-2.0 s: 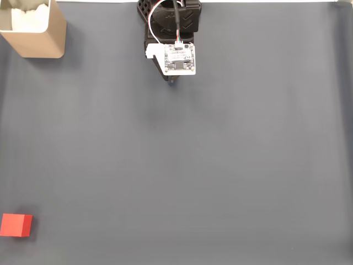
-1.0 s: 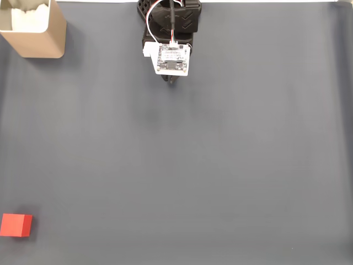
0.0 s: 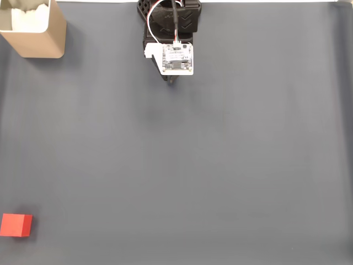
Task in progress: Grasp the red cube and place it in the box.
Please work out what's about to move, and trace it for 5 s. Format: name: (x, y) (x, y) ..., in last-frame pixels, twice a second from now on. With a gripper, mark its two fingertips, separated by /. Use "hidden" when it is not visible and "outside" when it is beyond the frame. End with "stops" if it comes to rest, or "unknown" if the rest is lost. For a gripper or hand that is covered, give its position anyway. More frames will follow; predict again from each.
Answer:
black robot gripper: (166, 80)/(171, 82) (163, 80)/(168, 82) (158, 85)/(164, 87) (146, 91)/(153, 94) (109, 102)/(115, 106) (78, 116)/(85, 122) (58, 141)/(67, 150) (31, 168)/(47, 183) (4, 182)/(31, 208) (0, 190)/(30, 223) (0, 194)/(31, 227)

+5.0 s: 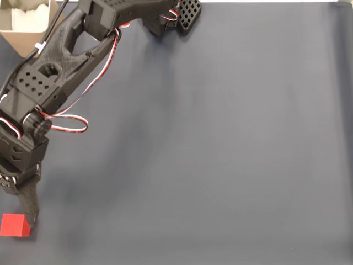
red cube: (16, 225) (16, 225) (16, 225) (16, 225) (16, 225) (19, 226) (21, 227) stops
black robot gripper: (0, 194)/(31, 227) (1, 199)/(33, 233) (2, 203)/(35, 239) (3, 206)/(38, 240) (2, 213)/(45, 245) (3, 218)/(50, 249) (4, 220)/(52, 250) (6, 219)/(54, 249) (11, 215)/(58, 245) (16, 213)/(62, 242) (15, 215)/(61, 244)

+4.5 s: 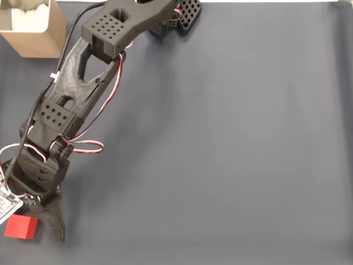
red cube: (21, 227) (23, 227) (25, 228) (26, 229) (27, 228) (27, 226) (22, 212) (12, 182) (2, 152) hidden hidden
black robot gripper: (16, 213)/(62, 242) (15, 215)/(61, 244) (15, 218)/(60, 247) (14, 221)/(58, 249) (15, 222)/(54, 248) (15, 222)/(43, 241) (13, 206)/(34, 224) (7, 172)/(18, 192) (1, 137)/(3, 160) outside outside

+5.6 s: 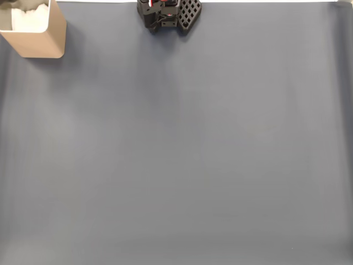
red cube: hidden (2, 1) (9, 0) (13, 1) (16, 1) (19, 2) (21, 8) (29, 30) (32, 25) stops
black robot gripper: outside (0, 0)/(0, 6) (0, 0)/(1, 3) (3, 0)/(4, 5) (6, 0)/(7, 7) (9, 0)/(10, 9) (10, 0)/(14, 16) (10, 0)/(20, 35) (10, 0)/(23, 39) (10, 0)/(22, 38) (10, 0)/(13, 6)

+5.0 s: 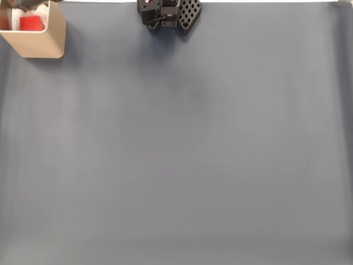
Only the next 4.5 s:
black robot gripper: (10, 0)/(13, 6) (4, 23)/(7, 30) (62, 88)/(67, 93) (116, 125)/(123, 128) (159, 119)/(166, 121) (167, 110)/(173, 111) (168, 99)/(173, 100) (167, 86)/(172, 88) (167, 80)/(172, 82) (167, 80)/(172, 82)

